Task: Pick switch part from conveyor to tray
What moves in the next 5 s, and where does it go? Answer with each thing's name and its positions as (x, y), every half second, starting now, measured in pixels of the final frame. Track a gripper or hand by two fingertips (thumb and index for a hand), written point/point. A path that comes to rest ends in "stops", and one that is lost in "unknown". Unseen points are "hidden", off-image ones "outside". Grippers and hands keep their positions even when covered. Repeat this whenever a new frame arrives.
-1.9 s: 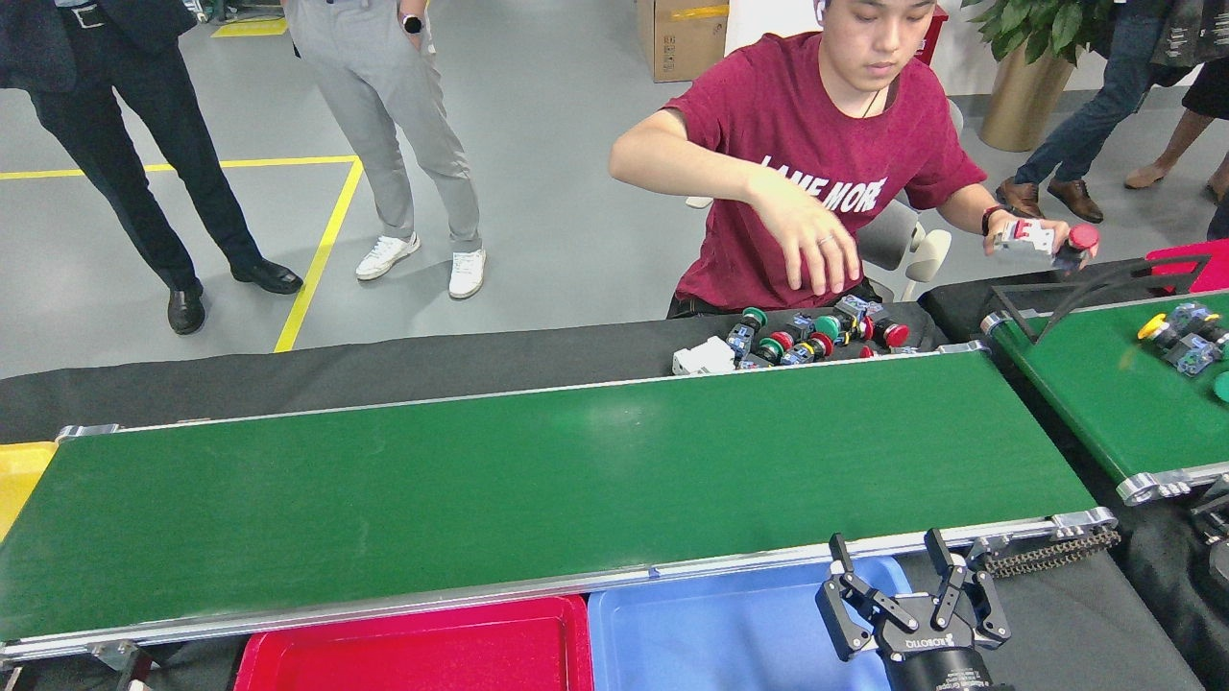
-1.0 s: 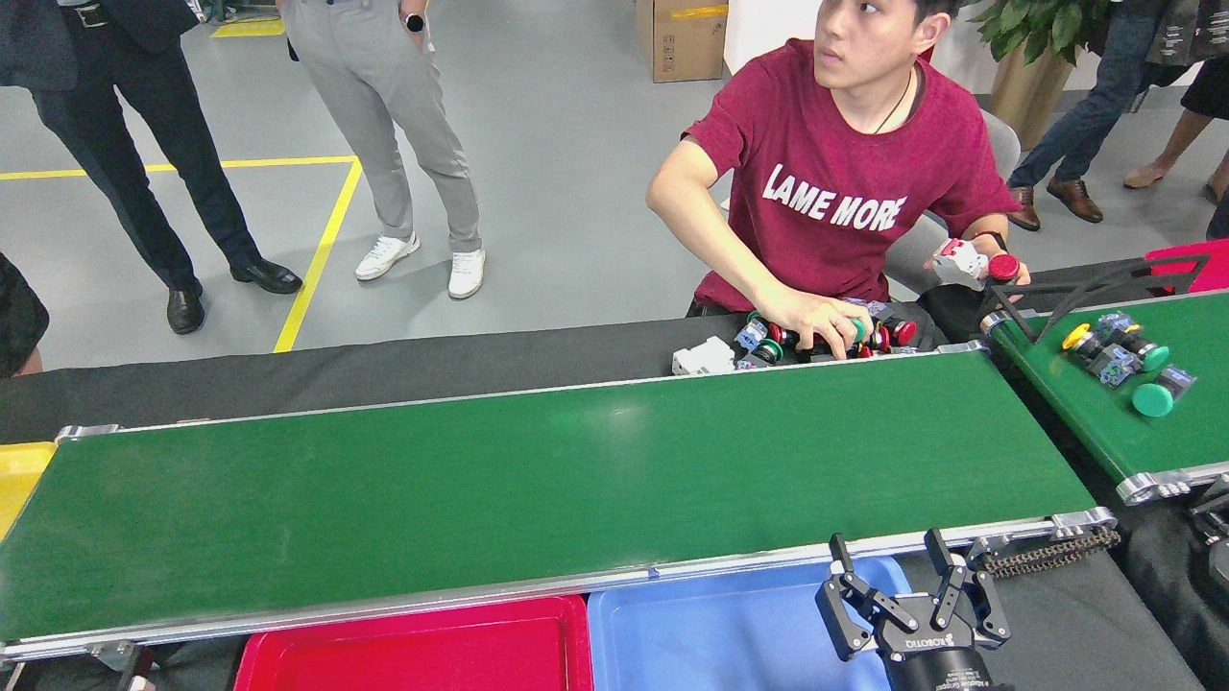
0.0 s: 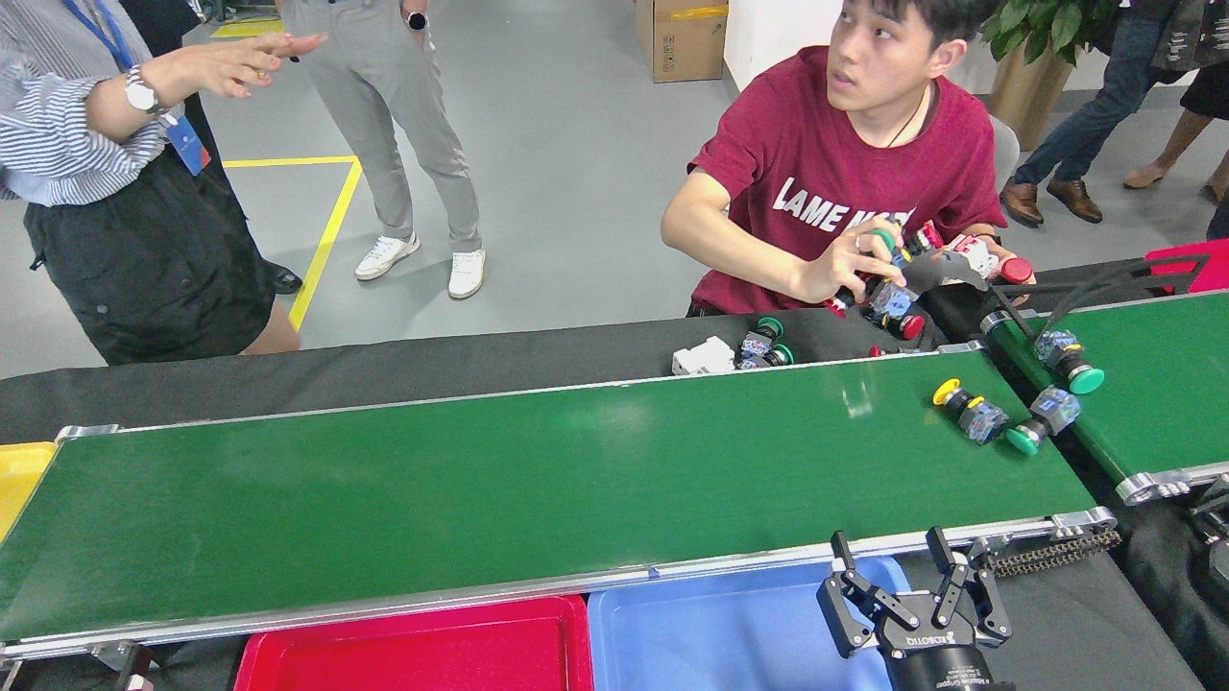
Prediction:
yellow push-button switch: (970, 409) (933, 414) (899, 418) (865, 422) (853, 422) (861, 416) (772, 471) (618, 588) (523, 671) (508, 685) (500, 686)
green push-button switch: (1043, 420) (996, 425) (956, 432) (923, 434) (904, 430) (894, 427) (798, 462) (641, 565) (557, 645) (553, 664) (546, 667)
green push-button switch: (1068, 361) (1016, 369) (964, 369) (938, 378) (926, 388) (911, 390) (875, 392) (841, 393) (809, 395) (768, 395) (721, 395)
red push-button switch: (860, 296) (1020, 346) (1102, 380) (1014, 389) (994, 400) (984, 411) (950, 413) (916, 415) (883, 418) (840, 417) (792, 416)
red push-button switch: (893, 311) (1024, 324) (1093, 334) (1080, 352) (1086, 375) (1030, 432) (994, 436) (959, 438) (924, 441) (881, 440) (831, 438)
red mushroom-button switch: (895, 307) (1077, 351) (1170, 376) (1147, 393) (1148, 425) (1083, 448) (1046, 460) (1010, 463) (974, 466) (927, 465) (875, 463)
red push-button switch: (1010, 278) (1014, 282) (1016, 284) (1141, 173) (1201, 356) (1206, 411) (1160, 415) (1098, 425) (1045, 429) (1000, 427) (950, 423)
white circuit breaker: (974, 257) (978, 260) (981, 259) (1085, 169) (1166, 307) hidden hidden hidden (1169, 417) (1119, 439) (1062, 452)
green push-button switch: (891, 251) (1081, 317) (1183, 342) (1052, 170) (964, 208) (996, 235) (945, 268) (897, 313) (887, 335) (986, 284) (1105, 317)
red push-button switch: (897, 319) (896, 317) (895, 317) (895, 319) (920, 325) (947, 334) (946, 334) (943, 335) (941, 337) (984, 299) (1098, 309)
red push-button switch: (897, 355) (897, 355) (897, 355) (899, 355) (918, 362) (945, 369) (945, 368) (948, 367) (956, 367) hidden hidden
green push-button switch: (759, 338) (760, 338) (761, 338) (762, 338) (784, 341) (808, 347) (811, 348) (819, 351) (834, 347) (927, 304) (1048, 331)
green push-button switch: (766, 359) (766, 359) (768, 359) (770, 359) (790, 364) (812, 367) (813, 367) (818, 369) (821, 372) (816, 371) (803, 369)
white circuit breaker: (705, 361) (705, 361) (705, 361) (705, 361) (726, 362) (749, 365) (749, 365) (750, 365) (752, 365) (749, 365) (738, 364)
hand on the left: (887, 230)/(903, 273) (1053, 300)/(1080, 325) (1148, 322)/(1175, 338) (1019, 160)/(1024, 194) (953, 190)/(942, 224) (989, 216)/(976, 252) (940, 247)/(927, 279) (888, 294)/(878, 323) (875, 317)/(865, 342) (967, 268)/(955, 294) (1077, 292)/(1082, 319)
hand on the right: (949, 248)/(1027, 288) (949, 249)/(1029, 293) (949, 250)/(1031, 296) (1109, 152)/(1159, 196) (1142, 293)/(1190, 335) outside (1169, 321)/(1185, 335) (1000, 313)/(1009, 347) (920, 319)/(921, 354) (961, 294)/(950, 317) (1070, 306)/(1079, 330)
robot's left gripper: (36, 663)/(141, 650) (36, 662)/(141, 650) (35, 656)/(141, 645) (43, 652)/(148, 641) (82, 624)/(181, 618) (124, 589)/(218, 590) (105, 587)/(202, 589) (111, 580)/(208, 582) (114, 580)/(210, 582) (112, 580)/(209, 582) (94, 595)/(193, 595)
robot's right gripper: (925, 531)/(837, 536) (922, 518)/(836, 522) (931, 469)/(848, 465) (936, 450)/(858, 442) (916, 435)/(844, 428) (879, 418)/(869, 418) (752, 489)/(742, 495) (551, 625)/(538, 644) (584, 599)/(528, 667) (805, 422)/(730, 432) (938, 536)/(850, 541)

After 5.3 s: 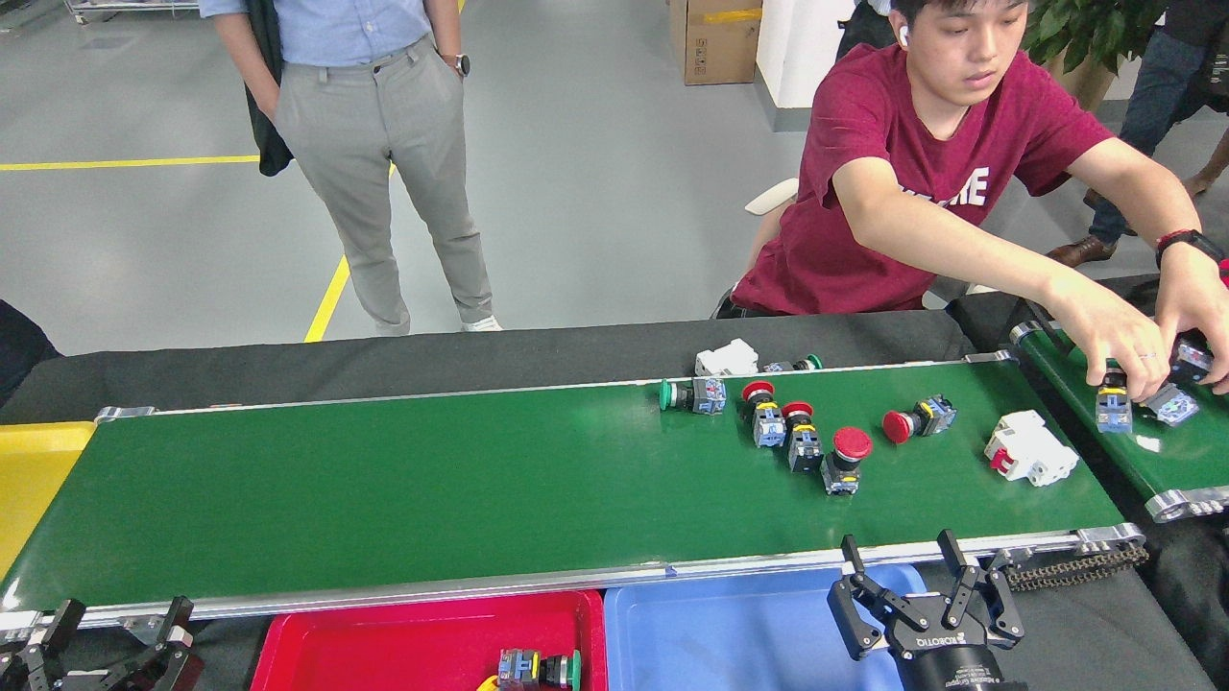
yellow push-button switch: (494, 687) (496, 687) (506, 683) (520, 681) (517, 681) (513, 683) (510, 682) (501, 682) (488, 684) stops
green push-button switch: (540, 668) (542, 668) (554, 664) (566, 659) (563, 660) (561, 660) (559, 660) (551, 663) (538, 667) stops
green push-button switch: (693, 395) (658, 397) (640, 399) (625, 399) (586, 401) (547, 401) (509, 403) (460, 407) (401, 414) (337, 426) (315, 424)
red push-button switch: (764, 415) (727, 417) (709, 420) (692, 415) (653, 417) (614, 417) (575, 418) (525, 421) (467, 427) (404, 437) (380, 435)
red push-button switch: (801, 436) (764, 438) (744, 441) (734, 441) (697, 436) (551, 657) hidden hidden hidden hidden hidden
red mushroom-button switch: (845, 461) (806, 463) (784, 467) (765, 454) (745, 449) (608, 652) hidden hidden hidden hidden hidden
red push-button switch: (920, 418) (885, 424) (867, 430) (851, 437) (812, 436) (772, 436) (731, 437) (680, 438) (621, 439) (561, 443) (535, 444)
white circuit breaker: (1031, 449) (994, 453) (978, 465) (961, 474) (918, 472) (877, 472) (833, 474) (781, 472) (721, 470) (659, 471) (632, 473)
green push-button switch: (1164, 399) (1122, 398) (1040, 448) (1030, 460) (989, 457) (947, 457) (906, 458) (854, 454) (794, 449) (733, 448) (707, 452)
red push-button switch: (1191, 357) (1140, 365) (1118, 384) (1094, 412) (1060, 420) (1019, 419) (982, 420) (931, 417) (872, 411) (810, 406) (786, 410)
red push-button switch: (1225, 369) (1192, 408) (1176, 427) (1133, 461) (1070, 507) (1029, 505) (985, 506) (930, 501) (868, 494) (805, 491) (778, 496)
green push-button switch: (1112, 397) (1060, 391) (1102, 328) hidden (1177, 417) (1076, 429) (1048, 438) (998, 435) (937, 427) (873, 420) (850, 426)
green push-button switch: (793, 367) (798, 367) (816, 371) (835, 376) (830, 374) (826, 374) (850, 367) (997, 383) (1102, 399) (979, 392) (943, 402)
white circuit breaker: (728, 363) (732, 363) (748, 365) (767, 367) (764, 367) (762, 367) (762, 365) (751, 362) (742, 341) (825, 293) (1106, 359)
hand on the left: (1133, 365)/(1158, 390) (1081, 362)/(1108, 386) (1121, 300)/(1157, 320) (1206, 373)/(1223, 407) (956, 240)/(985, 273) (822, 351)/(799, 370) (792, 358)/(755, 365) (778, 354)/(731, 361) (760, 331)/(720, 343) (813, 276)/(817, 299) (1077, 315)/(1118, 330)
hand on the right: (1164, 349)/(1206, 380) (1130, 345)/(1195, 385) (1146, 276)/(1189, 277) (1015, 223)/(1028, 234) (999, 267)/(991, 259) (873, 300)/(854, 314) (854, 342)/(837, 361) (989, 360)/(993, 378) (1069, 340)/(1085, 351) (902, 240)/(891, 233) (902, 293)/(910, 305)
robot's left gripper: (82, 602)/(183, 600) (91, 596)/(190, 596) (114, 570)/(211, 572) (154, 552)/(246, 559) (147, 556)/(240, 562) (147, 558)/(240, 564) (147, 558)/(240, 564) (151, 558)/(243, 564) (216, 550)/(304, 560) (352, 453)/(431, 464) (356, 441)/(429, 447)
robot's right gripper: (938, 536)/(850, 541) (894, 501)/(811, 503) (799, 446)/(726, 450) (745, 439)/(738, 440) (696, 442)/(687, 445) (555, 646)/outside (550, 674)/outside (724, 440)/(652, 467) (905, 467)/(825, 467) (904, 543)/(822, 547) (717, 478)/(641, 496)

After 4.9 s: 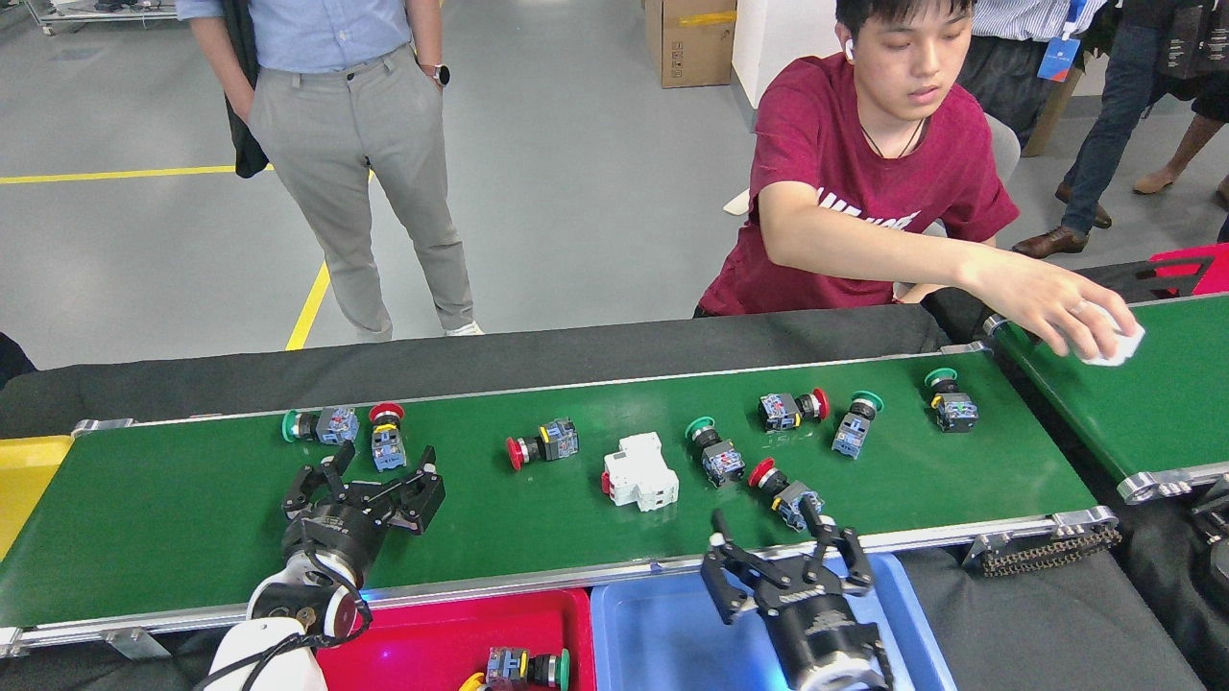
yellow push-button switch: (476, 685) (494, 681) (519, 676) (530, 675) (514, 678) (496, 683) (494, 683) (489, 683) (471, 686) (473, 684) (514, 677)
green push-button switch: (528, 668) (542, 660) (567, 653) (579, 653) (564, 659) (546, 665) (542, 666) (538, 666) (521, 670) (523, 667) (563, 656)
green push-button switch: (321, 424) (308, 417) (315, 401) (300, 394) (233, 408) (155, 428) (115, 433) (73, 441) (19, 485) (15, 489) (94, 434)
red push-button switch: (386, 436) (376, 430) (409, 460) (447, 603) hidden hidden hidden hidden hidden hidden (465, 689)
red push-button switch: (541, 443) (523, 442) (519, 436) (499, 435) (437, 443) (366, 455) (323, 458) (282, 462) (220, 477) (218, 472) (323, 468)
white circuit breaker: (639, 472) (620, 460) (625, 433) (706, 433) (804, 521) (870, 645) (879, 664) (874, 662) (853, 655) (854, 655) (901, 673)
green push-button switch: (714, 451) (695, 444) (697, 430) (683, 430) (623, 435) (557, 439) (515, 441) (475, 443) (411, 455) (377, 457) (399, 438)
red push-button switch: (793, 409) (775, 415) (774, 422) (757, 426) (697, 426) (632, 426) (590, 428) (552, 430) (489, 438) (456, 442) (476, 427)
red push-button switch: (785, 495) (762, 498) (758, 499) (737, 501) (673, 504) (605, 506) (562, 508) (520, 512) (454, 522) (416, 524) (427, 507)
green push-button switch: (856, 424) (839, 432) (838, 442) (819, 447) (758, 445) (692, 444) (649, 445) (610, 449) (547, 455) (511, 458) (527, 450)
green push-button switch: (949, 399) (935, 411) (940, 427) (926, 434) (865, 428) (797, 421) (757, 422) (717, 422) (656, 425) (622, 428) (641, 430)
white circuit breaker: (1108, 340) (1081, 404) (1046, 443) (1018, 459) (955, 450) (884, 439) (842, 438) (802, 439) (739, 438) (705, 441) (722, 448)
hand on the left: (1095, 317)/(1135, 332) (950, 311)/(964, 326) (808, 309)/(783, 322) outside outside outside outside outside outside outside outside
robot's left gripper: (356, 441)/(430, 448) (378, 419)/(391, 419) (419, 429)/(419, 429) (383, 618)/(445, 678) (258, 627)/(339, 654) (180, 633)/(272, 640) (223, 514)/(311, 515) (216, 476)/(298, 471) (173, 488)/(256, 475) (206, 470)/(234, 465) (326, 459)/(335, 462)
robot's right gripper: (771, 493)/(694, 509) (685, 462)/(619, 482) (636, 444)/(634, 445) (696, 404)/(693, 405) (903, 577)/(900, 581) (936, 638)/(888, 686) (924, 460)/(868, 498) (975, 451)/(901, 451) (913, 515)/(836, 526) (788, 468)/(713, 482) (791, 468)/(716, 475)

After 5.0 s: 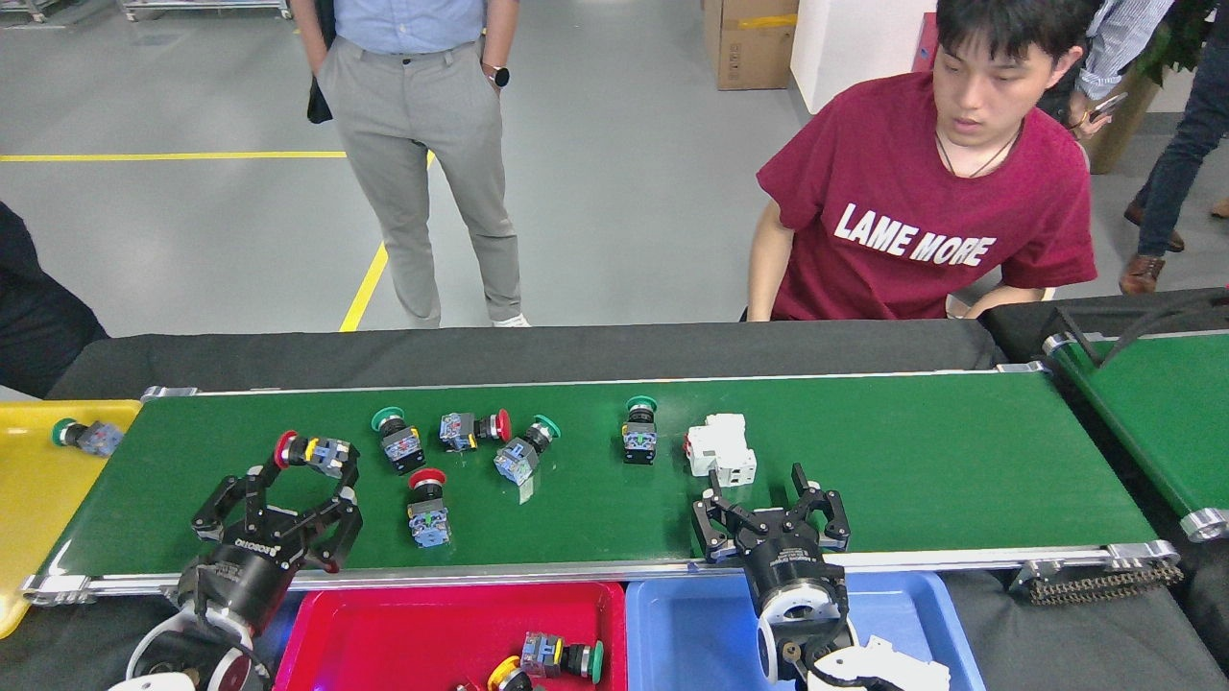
yellow push-button switch: (511, 678) (545, 672) (536, 674) (491, 683) (465, 689) (472, 688) (501, 683) (504, 683) (494, 684) (471, 687) (456, 689)
green push-button switch: (561, 656) (593, 651) (586, 653) (541, 666) (513, 674) (521, 673) (552, 668) (556, 666) (547, 667) (522, 671) (506, 673)
green push-button switch: (88, 438) (159, 400) (142, 407) (50, 457) hidden (12, 492) (63, 447) (71, 442) (53, 453) (9, 484) hidden
red push-button switch: (463, 689) (488, 683) (482, 685) hidden hidden hidden hidden hidden hidden hidden hidden
red push-button switch: (315, 453) (414, 633) (446, 658) (399, 675) (367, 685) (377, 683) (413, 673) (426, 670) (417, 672) (393, 679) (377, 683)
white circuit breaker: (899, 672) (922, 683) (918, 679) (877, 667) (847, 653) (857, 657) (890, 672) (898, 673) (888, 668) (858, 659) (838, 652)
green push-button switch: (397, 440) (415, 422) (365, 426) (256, 457) (156, 494) (134, 488) (154, 458) (120, 456) (88, 459) hidden hidden
red push-button switch: (474, 428) (490, 417) (440, 418) (334, 444) (242, 473) (219, 470) (234, 446) (199, 444) (148, 454) (62, 482) hidden
red push-button switch: (426, 509) (436, 492) (382, 495) (277, 528) (178, 567) (155, 566) (232, 543) hidden hidden hidden hidden
green push-button switch: (526, 451) (538, 442) (486, 443) (384, 466) (293, 492) (268, 490) (278, 468) (243, 467) (191, 477) (106, 503) (34, 531)
green push-button switch: (639, 430) (651, 430) (601, 430) (503, 439) (419, 456) (394, 457) (401, 443) (366, 444) (317, 450) (238, 472) (159, 490)
white circuit breaker: (720, 449) (738, 437) (707, 409) (775, 494) (868, 622) (872, 640) (833, 633) (792, 648) (782, 644) (754, 635) (736, 629)
robot's left gripper: (317, 452)/(326, 453) (369, 582)/(435, 637) (232, 580)/(319, 595) (206, 585)/(296, 593) (111, 593)/(207, 583) (137, 565)/(137, 565) (250, 598)/(325, 637) (150, 609)/(243, 619) (139, 514)/(230, 525) (194, 503)/(275, 505) (122, 498)/(156, 491)
robot's right gripper: (789, 470)/(714, 477) (755, 441)/(743, 442) (715, 417)/(714, 417) (786, 512)/(784, 514) (904, 644)/(901, 646) (861, 651)/(857, 655) (868, 634)/(835, 659) (914, 549)/(860, 584) (986, 446)/(915, 449) (902, 474)/(825, 476) (876, 500)/(799, 508)

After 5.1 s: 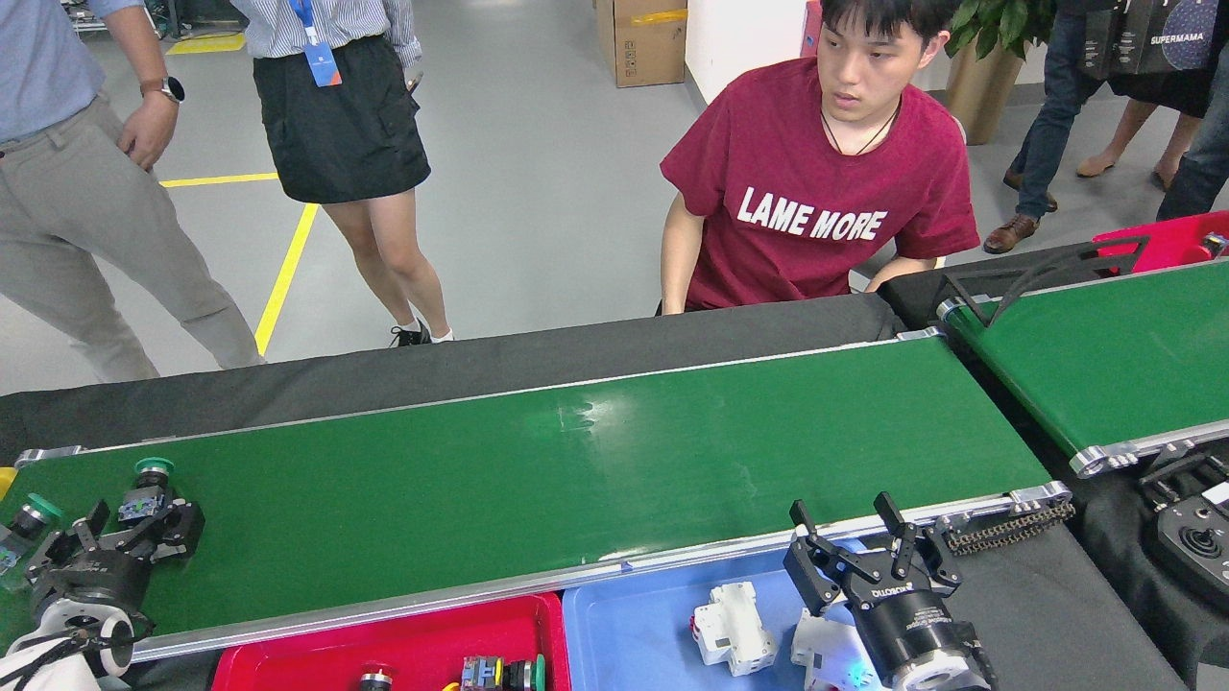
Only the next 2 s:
yellow push-button switch: (453, 689) (466, 687) (503, 681) stops
green push-button switch: (503, 674) (516, 671) (557, 664) stops
red push-button switch: (374, 683) (388, 681) (434, 670) (451, 675) (446, 678)
white circuit breaker: (835, 651) (851, 655) (895, 670) stops
green push-button switch: (23, 536) (10, 505) (17, 513) (25, 505) (15, 513)
green push-button switch: (146, 493) (228, 509) (407, 649) stops
white circuit breaker: (734, 628) (749, 632) (791, 647) stops
hand on the left: outside outside outside (695, 319)/(676, 326) (584, 261)/(586, 280)
robot's left gripper: (135, 494)/(149, 492) (241, 512)/(256, 515) (311, 588)/(379, 633) (101, 604)/(200, 598) (106, 608)/(205, 603)
robot's right gripper: (875, 500)/(799, 508) (896, 498)/(818, 502) (939, 528)/(860, 527) (946, 519)/(865, 518) (956, 548)/(870, 550)

